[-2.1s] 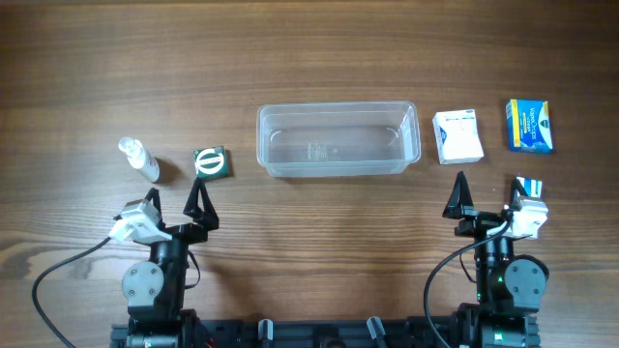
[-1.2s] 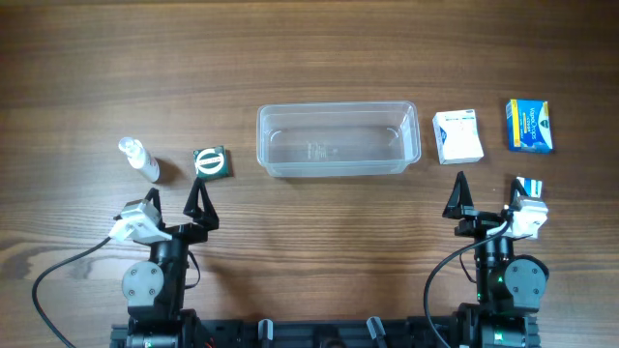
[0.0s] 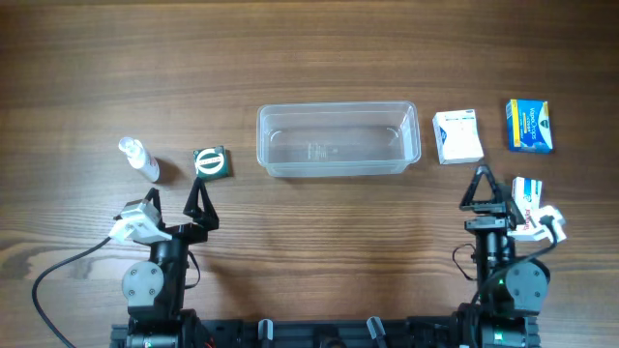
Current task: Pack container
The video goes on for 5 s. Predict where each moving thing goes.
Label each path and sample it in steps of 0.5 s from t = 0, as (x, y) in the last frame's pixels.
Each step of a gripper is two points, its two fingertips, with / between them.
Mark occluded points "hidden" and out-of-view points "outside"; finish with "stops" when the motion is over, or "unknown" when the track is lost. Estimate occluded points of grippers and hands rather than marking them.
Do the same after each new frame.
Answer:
white box with blue print: (458, 136) (458, 136) (458, 136) (458, 136) (458, 136) (460, 128) (433, 107) (377, 124) (375, 134) (376, 138) (376, 143)
robot's right gripper: (483, 167)/(499, 182) (499, 101)/(554, 118) (457, 119)/(507, 122) (443, 133)/(487, 129) (438, 136)/(480, 132) (445, 135)/(473, 133) (416, 96)/(444, 96) (351, 122)/(382, 122) (355, 129)/(386, 125) (359, 128)/(390, 125) (361, 127)/(396, 125)

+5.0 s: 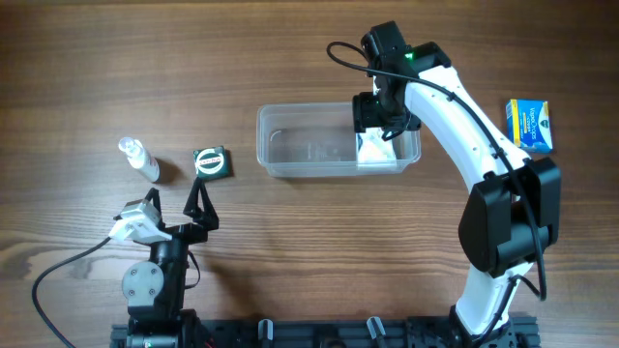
blue and yellow VapoDrops box: (529, 126) (529, 126) (529, 126) (529, 126) (529, 124) (450, 113) (393, 113) (388, 123) (382, 132) stops
robot's right gripper: (361, 127)/(396, 125) (426, 81)/(481, 83) (513, 108)/(563, 112) (509, 121)/(553, 126) (507, 129)/(542, 135) (456, 85)/(493, 89) (363, 136)/(401, 136) (367, 136)/(406, 134) (370, 137)/(411, 135) (476, 123)/(528, 138) (513, 187)/(561, 209)

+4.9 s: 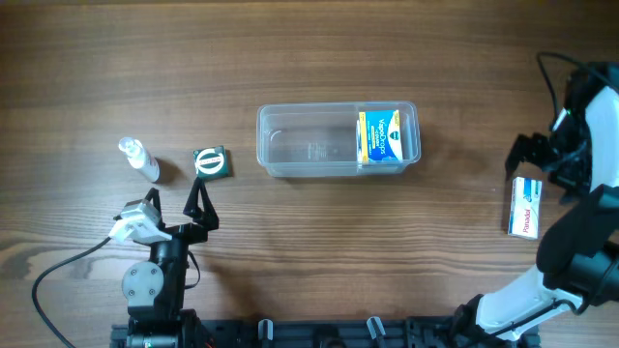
white Panadol box: (525, 207) (525, 207) (525, 207) (520, 197) (492, 147) (433, 103) (355, 120) (354, 132) (343, 123) stops
robot's right gripper: (510, 179)/(561, 201) (500, 197)/(547, 208) (495, 195)/(540, 204) (505, 198)/(536, 206) (525, 180)/(541, 186) (428, 93)/(443, 95) (347, 109)/(365, 108) (346, 120)/(363, 120) (345, 119)/(364, 120) (343, 83)/(345, 83) (347, 95)/(347, 95)

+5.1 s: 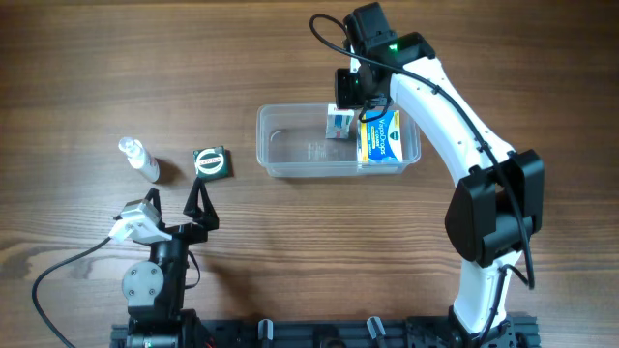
white Panadol box: (339, 121) (338, 144) stops
robot's left gripper: (157, 190)/(199, 180) (157, 190)/(199, 180) (157, 190)/(199, 180) (157, 190)/(199, 180) (133, 170)/(185, 169) (147, 103)/(203, 104) (177, 141)/(223, 129) (178, 145)/(222, 132) (186, 160)/(230, 149) (192, 175)/(234, 165) (202, 174)/(225, 169)
robot's right gripper: (348, 100)/(348, 100) (348, 121)/(349, 121) (449, 45)/(502, 59) (506, 50)/(553, 72) (509, 36)/(556, 59) stops

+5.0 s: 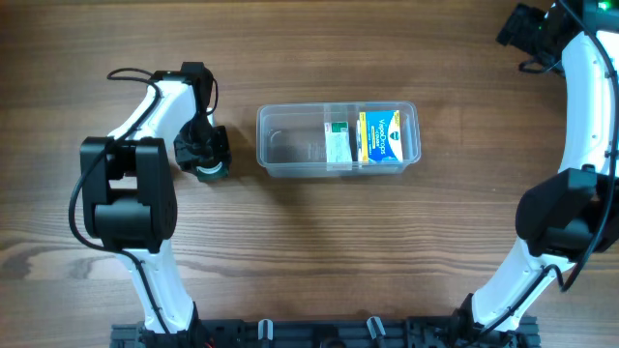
small dark green box with round logo: (211, 165) (231, 111) (292, 114) (341, 128) stops
robot's left gripper: (202, 174)/(226, 169) (212, 110)/(238, 104) (325, 112)/(353, 111) (334, 133)/(361, 134) (332, 134)/(361, 135) (329, 133)/(364, 134) (164, 102)/(210, 83) (103, 163)/(152, 138) (115, 162)/(163, 147) (119, 162)/(159, 150) (133, 161)/(152, 155)

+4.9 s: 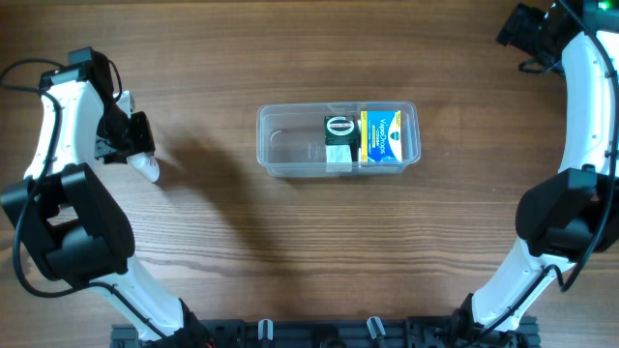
small white spray bottle: (140, 159) (141, 161) (192, 91) (282, 114) (290, 133) stops
robot's left gripper: (130, 162)/(154, 155) (138, 160)/(149, 157) (181, 92)/(194, 90) (280, 115)/(292, 114) (287, 130)/(299, 130) (282, 133)/(302, 134) (268, 109)/(309, 108) (223, 119)/(282, 117) (210, 102)/(271, 101) (144, 99)/(204, 90) (164, 171)/(212, 168)

